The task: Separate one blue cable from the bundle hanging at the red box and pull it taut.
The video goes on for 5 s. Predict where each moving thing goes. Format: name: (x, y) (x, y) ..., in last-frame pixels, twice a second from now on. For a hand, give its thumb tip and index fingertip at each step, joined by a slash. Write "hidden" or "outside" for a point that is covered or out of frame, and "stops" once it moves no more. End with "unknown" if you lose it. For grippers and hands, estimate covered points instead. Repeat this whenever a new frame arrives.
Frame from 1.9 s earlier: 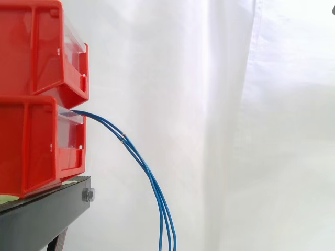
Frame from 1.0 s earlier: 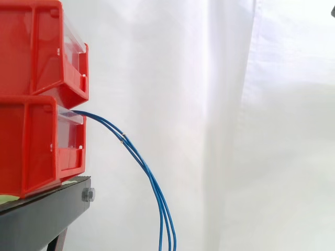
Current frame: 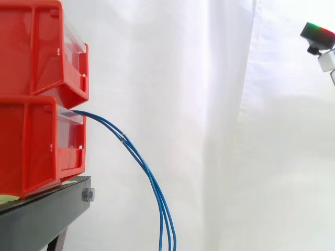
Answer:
five-fingered robot hand: (334, 0)/(325, 16) (334, 0)/(306, 35) (334, 0)/(273, 71) (289, 36)/(223, 103) (258, 57)/(192, 122) (234, 92)/(172, 153) (218, 99)/(153, 159) (199, 114)/(130, 175) (179, 133)/(108, 195) (177, 143)/(103, 205) (182, 142)/(109, 200)

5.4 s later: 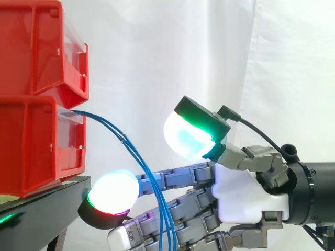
blue cable with yellow marker: (143, 165) (143, 165) (143, 165) (144, 164) (149, 162) (163, 154) (176, 146) (187, 139) (187, 145) (191, 143) (193, 142)
blue cable: (144, 163) (144, 163) (144, 163) (145, 162) (149, 160) (160, 153) (170, 145) (180, 139) (180, 143) (185, 141) (188, 139)
blue cable: (141, 164) (141, 164) (141, 164) (142, 164) (146, 161) (159, 154) (172, 147) (183, 141) (182, 145) (187, 143) (189, 142)
five-fingered robot hand: (184, 138)/(113, 191) (188, 137)/(121, 188) (191, 138)/(128, 187) (193, 137)/(132, 184) (190, 125)/(129, 171) (190, 118)/(134, 158) (190, 111)/(139, 146) (188, 109)/(143, 136) (194, 123)/(151, 144) (201, 125)/(158, 145) (200, 120)/(162, 145)

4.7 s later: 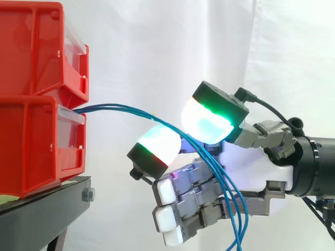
blue cable with yellow marker: (193, 141) (193, 142) (188, 141) (188, 140) (188, 139) (186, 142) (186, 144) (188, 144) (190, 143) stops
blue cable: (187, 139) (188, 139) (186, 138) (184, 135) (183, 134) (182, 138) (181, 139) (182, 138) (183, 135) (184, 133) (182, 132)
blue cable: (189, 142) (188, 142) (186, 140) (185, 138) (185, 137) (184, 140) (182, 142) (182, 140) (183, 138) (184, 135) (184, 135)
five-fingered robot hand: (204, 124)/(161, 144) (198, 117)/(163, 146) (205, 131)/(165, 145) (204, 130)/(167, 145) (202, 129)/(167, 145) (196, 128)/(164, 147) (203, 139)/(164, 149) (209, 144)/(166, 148) (209, 138)/(169, 147) (208, 133)/(171, 145) (208, 134)/(170, 145)

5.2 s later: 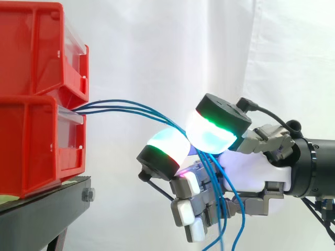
blue cable with yellow marker: (191, 141) (192, 139) (190, 141) (190, 141) (193, 140) (191, 140) (191, 141) (187, 144) (187, 146) (188, 147) (189, 148)
blue cable: (182, 131) (185, 134) (185, 137) (185, 140) (183, 143) (168, 152) (143, 164) (143, 164) stops
blue cable: (184, 135) (186, 138) (186, 140) (171, 147) (145, 158) (140, 161) (140, 163) (139, 163) stops
five-fingered robot hand: (208, 135)/(170, 145) (194, 111)/(169, 146) (198, 124)/(169, 147) (201, 127)/(169, 147) (202, 125)/(170, 148) (203, 130)/(169, 148) (192, 108)/(167, 148) (190, 120)/(166, 151) (190, 130)/(165, 153) (189, 130)/(164, 152) (190, 131)/(166, 154)

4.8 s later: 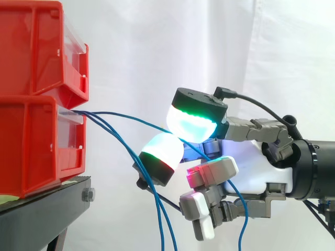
blue cable with yellow marker: (189, 145) (189, 153) (188, 160) (190, 161) (191, 162) stops
five-fingered robot hand: (188, 127)/(164, 150) (193, 138)/(168, 162) (196, 146)/(171, 169) stops

